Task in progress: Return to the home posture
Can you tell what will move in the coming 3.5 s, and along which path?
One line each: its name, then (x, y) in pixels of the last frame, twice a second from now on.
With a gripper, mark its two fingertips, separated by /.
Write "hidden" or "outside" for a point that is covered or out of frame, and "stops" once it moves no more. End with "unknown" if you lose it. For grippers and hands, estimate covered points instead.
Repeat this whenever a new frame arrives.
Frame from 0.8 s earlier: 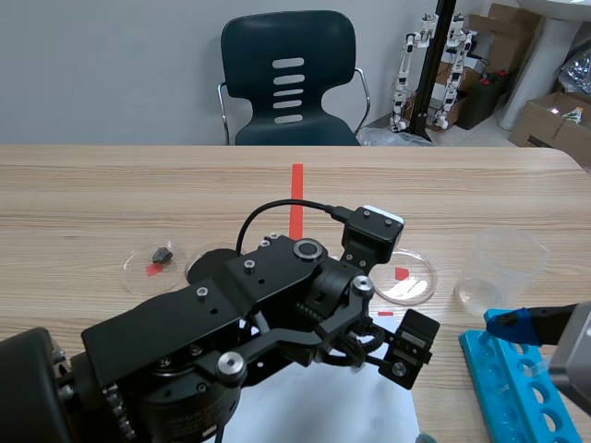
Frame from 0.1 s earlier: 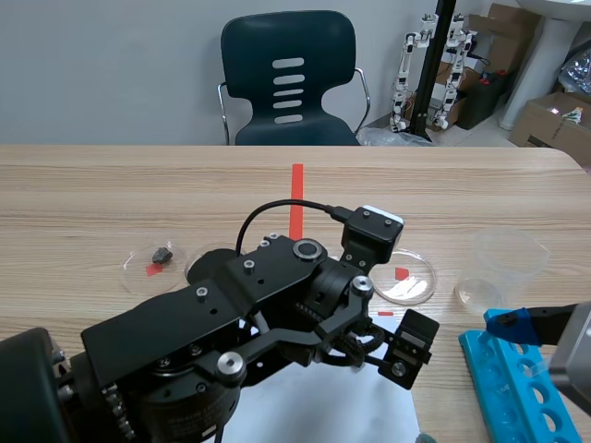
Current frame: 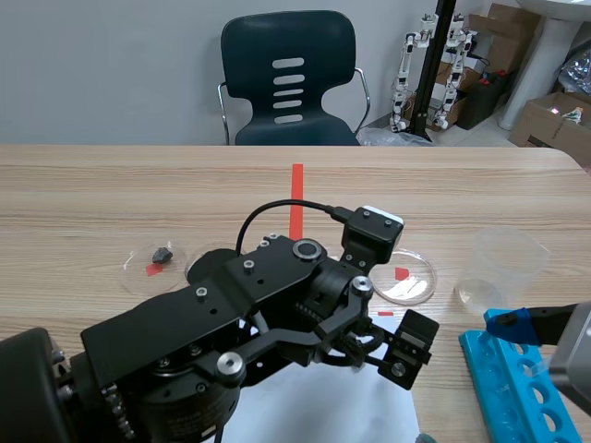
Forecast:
left gripper: (345, 287)/(305, 256) (305, 287)/(256, 259) (177, 280)/(115, 269) (147, 305)/(76, 301) (116, 331)/(38, 333) (85, 356)/(0, 365) stops

